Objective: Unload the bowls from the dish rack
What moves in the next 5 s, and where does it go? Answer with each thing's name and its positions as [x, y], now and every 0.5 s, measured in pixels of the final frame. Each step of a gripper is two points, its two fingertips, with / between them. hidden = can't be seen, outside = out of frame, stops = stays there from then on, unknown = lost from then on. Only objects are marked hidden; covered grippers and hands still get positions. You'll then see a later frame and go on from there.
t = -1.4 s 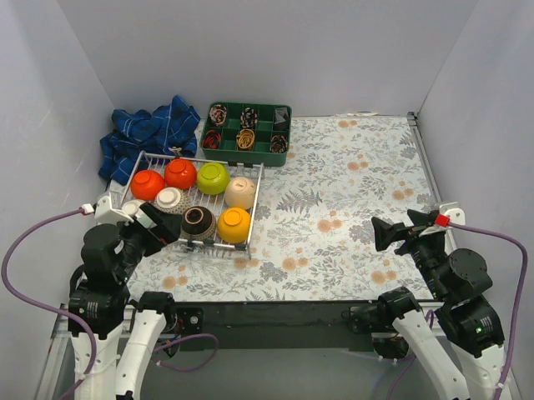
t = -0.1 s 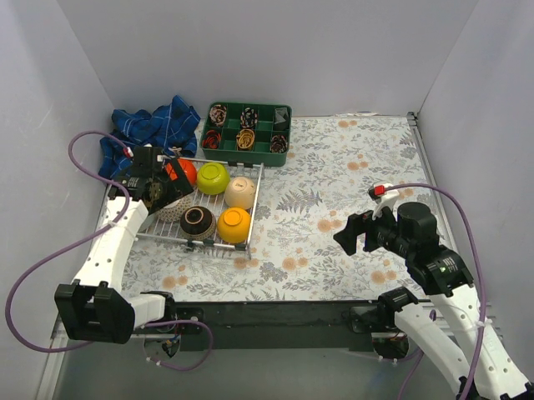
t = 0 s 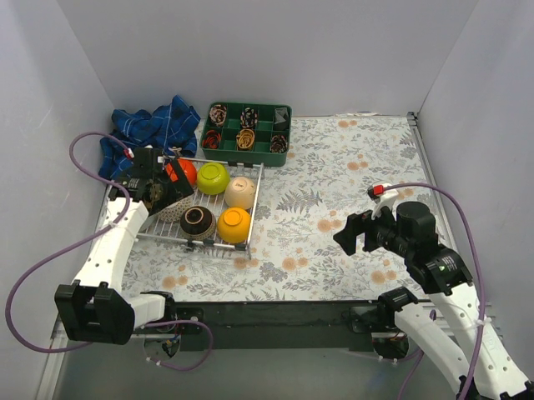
robot's left gripper: [161, 208]/[189, 193] [155, 211]/[183, 197] [158, 189]/[188, 181] [190, 187]/[209, 167] [199, 189]/[212, 164] [199, 192]/[209, 166] [197, 192]/[210, 167] [192, 178]/[211, 157] [158, 202]/[177, 179] [157, 222]/[166, 194] [162, 223]/[166, 195]
robot's right gripper: [334, 235]/[358, 224] [330, 234]/[354, 224] [328, 233]/[352, 223] [325, 234]/[348, 225] [325, 234]/[349, 225] [325, 235]/[347, 224] [323, 236]/[344, 224] [323, 233]/[345, 220] [322, 234]/[343, 221] stops

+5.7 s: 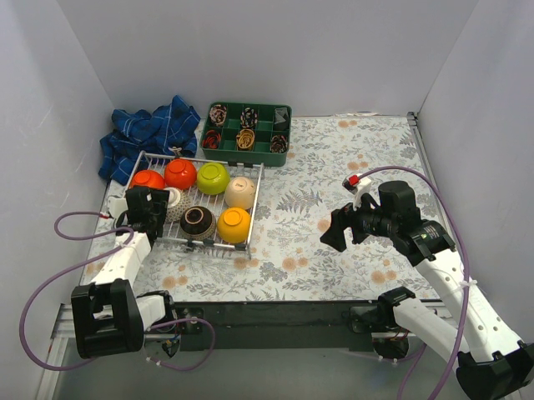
brown patterned bowl: [173, 204] [173, 204] [174, 204] [174, 205] [174, 205] [172, 201] [171, 196] [196, 165] [267, 180] [296, 202] [295, 202]
robot's left gripper: [160, 221]/[165, 193] [160, 219]/[166, 192] [161, 220]/[167, 193] [162, 221]/[168, 194] [162, 217]/[167, 197] [160, 218]/[166, 198] [153, 211]/[164, 192] [174, 171]/[195, 167] [247, 171]/[264, 188] [280, 188]/[290, 212] [283, 187]/[293, 211]
robot's right gripper: [321, 237]/[340, 223] [321, 237]/[340, 223] [321, 237]/[340, 223] [321, 237]/[340, 223] [321, 238]/[340, 223] [321, 238]/[339, 224] [319, 237]/[338, 223] [317, 228]/[336, 214] [303, 206]/[316, 190] [291, 185]/[301, 169] [290, 202]/[292, 195]

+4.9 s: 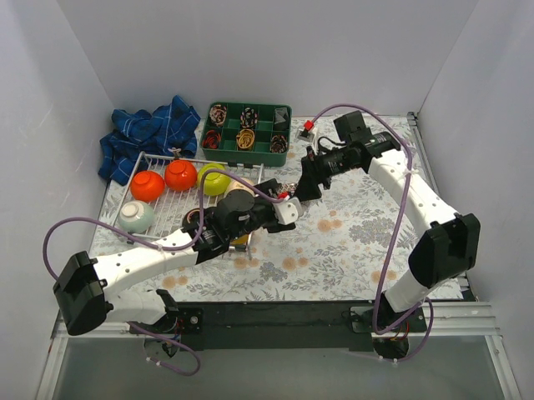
brown patterned bowl: [293, 200] [305, 207] [350, 174] [358, 171] [366, 169] [371, 168] stops
robot's left gripper: [282, 185]/[292, 209] [283, 194]/[292, 217] [254, 184]/[280, 203] [215, 177]/[245, 177] [205, 196]/[233, 188] [194, 209]/[221, 197] [186, 199]/[207, 179] [187, 192]/[202, 168] [170, 192]/[179, 165] [166, 193]/[174, 168] [172, 191]/[180, 167]
robot's right gripper: [290, 200]/[294, 190] [291, 207]/[291, 206] [327, 177]/[328, 176] [359, 163]/[361, 163] [356, 165]/[365, 164] [340, 159]/[364, 158] [319, 202]/[343, 197] [320, 207]/[344, 200] [317, 212]/[341, 203] [315, 216]/[338, 205] [313, 219]/[335, 208]

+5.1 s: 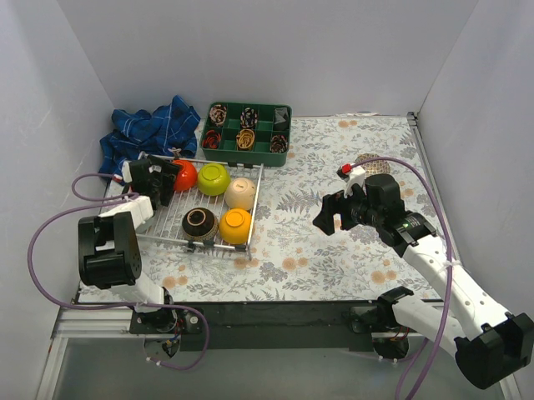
red-orange bowl: [180, 173] [179, 174] [176, 172] [192, 166] [249, 176] [279, 198] [287, 209] [298, 206] [314, 192] [331, 167] [325, 168]
robot's left gripper: [172, 190]/[179, 166] [170, 185]/[174, 169] [163, 185]/[170, 169] [170, 162]/[188, 156] [235, 170]/[252, 186] [267, 189]/[276, 211] [275, 195]/[280, 218] [277, 199]/[282, 221] [252, 185]/[272, 211] [213, 182]/[243, 187] [197, 190]/[225, 183]
robot's right gripper: [314, 221]/[335, 210] [313, 223]/[333, 212] [313, 224]/[332, 213] [312, 216]/[331, 204] [296, 194]/[312, 182] [282, 181]/[291, 167] [277, 206]/[281, 195] [279, 211]/[279, 211] [307, 192]/[307, 192] [319, 163]/[319, 163] [313, 168]/[314, 168]

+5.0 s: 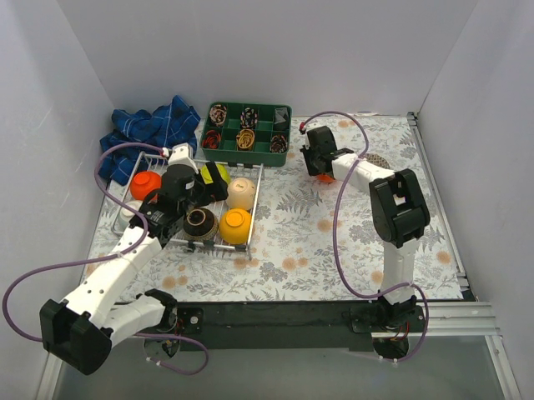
red-orange bowl: [147, 185] [147, 185] [147, 185] [147, 185] [147, 185] [147, 185] [147, 185] hidden hidden [175, 166] [206, 162]
robot's left gripper: [197, 190]/[225, 183] [183, 190]/[213, 180] [163, 176]/[195, 172] [146, 174]/[175, 177] [143, 180]/[170, 182] [142, 177]/[168, 180] [141, 179]/[164, 185] [142, 182]/[162, 187] [153, 177]/[171, 182] [161, 162]/[181, 163] [196, 153]/[216, 145]
robot's right gripper: [313, 168]/[314, 168] [304, 173]/[325, 168] [319, 176]/[346, 169] [326, 208]/[352, 199] [324, 217]/[349, 207] [322, 221]/[346, 210] [321, 223]/[344, 210] [320, 227]/[343, 214] [320, 227]/[342, 214] [317, 229]/[338, 216] [303, 214]/[322, 202]

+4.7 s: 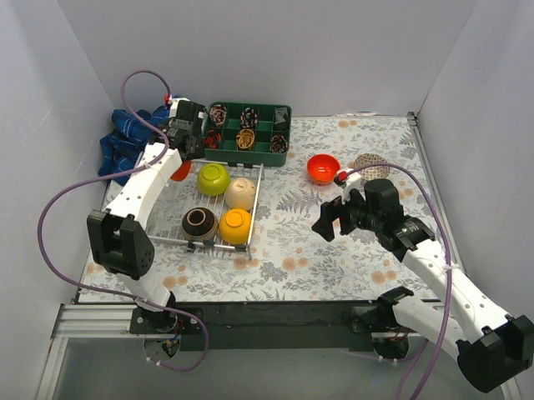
red-orange bowl: [175, 166] [225, 160] [250, 168] [274, 175] [296, 167] [323, 156] [323, 160] [323, 164] stops
robot's left gripper: [168, 157]/[190, 154] [216, 159]/[233, 149] [251, 172]/[263, 161] [259, 176]/[268, 166] [230, 168]/[254, 159] [186, 171]/[218, 165] [177, 176]/[210, 171] [180, 178]/[213, 174] [177, 188]/[209, 184] [144, 198]/[175, 194] [130, 210]/[158, 207]
robot's right gripper: [312, 226]/[332, 212] [296, 203]/[313, 192] [282, 182]/[296, 177] [281, 179]/[282, 179] [307, 171]/[307, 171] [344, 161]/[344, 161] [340, 163]/[340, 163] [332, 166]/[347, 169] [338, 155]/[363, 156] [317, 207]/[341, 204] [313, 219]/[335, 213]

